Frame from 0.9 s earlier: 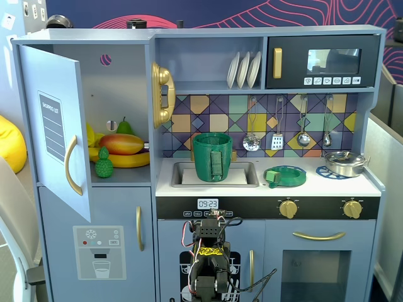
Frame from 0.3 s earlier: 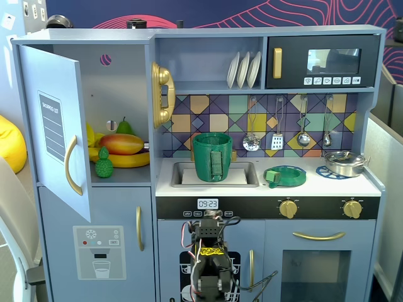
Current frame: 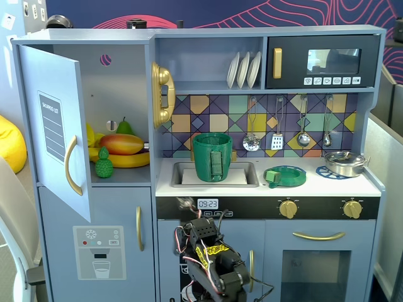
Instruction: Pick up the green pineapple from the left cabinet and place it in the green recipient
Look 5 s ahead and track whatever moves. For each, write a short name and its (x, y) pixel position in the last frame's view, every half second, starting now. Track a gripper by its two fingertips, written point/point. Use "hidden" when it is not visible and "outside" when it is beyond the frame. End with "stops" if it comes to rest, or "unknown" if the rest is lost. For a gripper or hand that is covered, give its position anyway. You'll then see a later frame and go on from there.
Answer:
green toy pineapple: (104, 164) (104, 164) (104, 164) (104, 164) (104, 164) (104, 164) (105, 164) (106, 164) (115, 161) (139, 153) hidden
gripper: (187, 252)/(187, 252) (147, 198)/(147, 198) (128, 173)/(116, 178) (126, 165)/(103, 173) (121, 162)/(98, 169) (118, 159)/(95, 166) (113, 154)/(91, 161) (110, 155)/(100, 159) (110, 155)/(104, 159) (139, 142)/(134, 147) (172, 136)/(166, 140)

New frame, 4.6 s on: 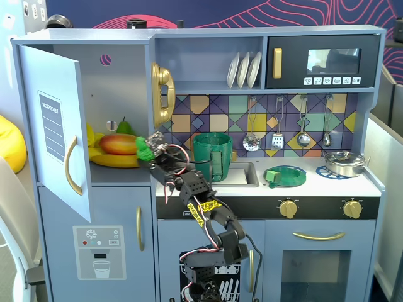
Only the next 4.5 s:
gripper: (150, 140)/(144, 144) (185, 131)/(179, 133) (214, 115)/(208, 116) (216, 118)/(206, 119) (217, 117)/(191, 119) (215, 136)/(189, 137) (220, 195)/(205, 194) (219, 245)/(209, 244) (217, 274)/(207, 272) (217, 276)/(206, 274)

